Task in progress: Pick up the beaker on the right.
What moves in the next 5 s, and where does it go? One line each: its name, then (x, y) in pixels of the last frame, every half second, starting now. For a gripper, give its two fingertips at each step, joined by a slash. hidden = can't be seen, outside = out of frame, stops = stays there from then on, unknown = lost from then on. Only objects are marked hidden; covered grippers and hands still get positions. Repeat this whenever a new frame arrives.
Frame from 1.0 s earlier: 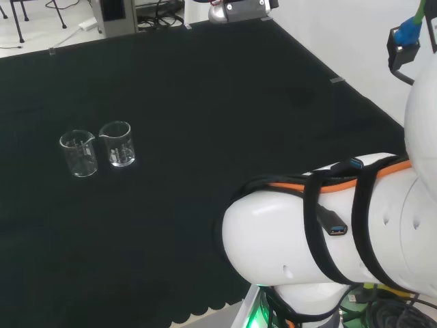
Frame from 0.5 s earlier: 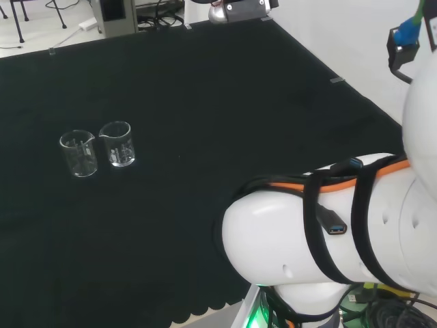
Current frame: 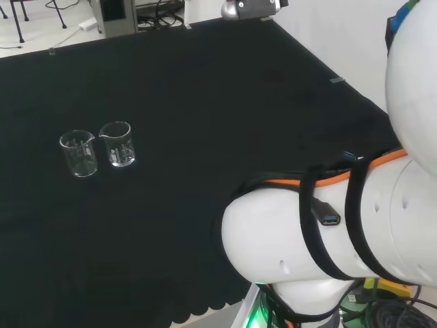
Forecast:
white and black robot gripper: outside (179, 13)/(189, 0) (158, 34)/(170, 7) (147, 56)/(155, 22) (154, 64)/(163, 30) (159, 79)/(166, 47) (150, 98)/(153, 68) (144, 109)/(146, 79) (142, 121)/(142, 90) (139, 132)/(136, 96) (136, 142)/(129, 103)

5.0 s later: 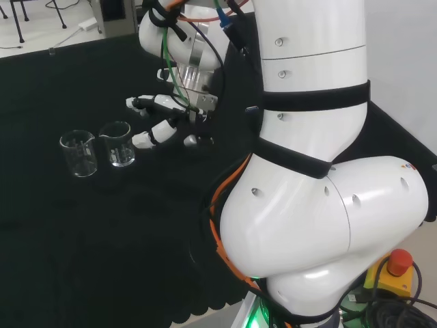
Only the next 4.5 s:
white and black robot gripper: (136, 142)/(129, 103) (130, 146)/(123, 111) (124, 150)/(117, 118) (119, 150)/(114, 119) (115, 150)/(111, 119) (111, 151)/(108, 120) (107, 152)/(105, 120) (108, 151)/(106, 121) (107, 150)/(106, 128) (105, 147)/(108, 130)

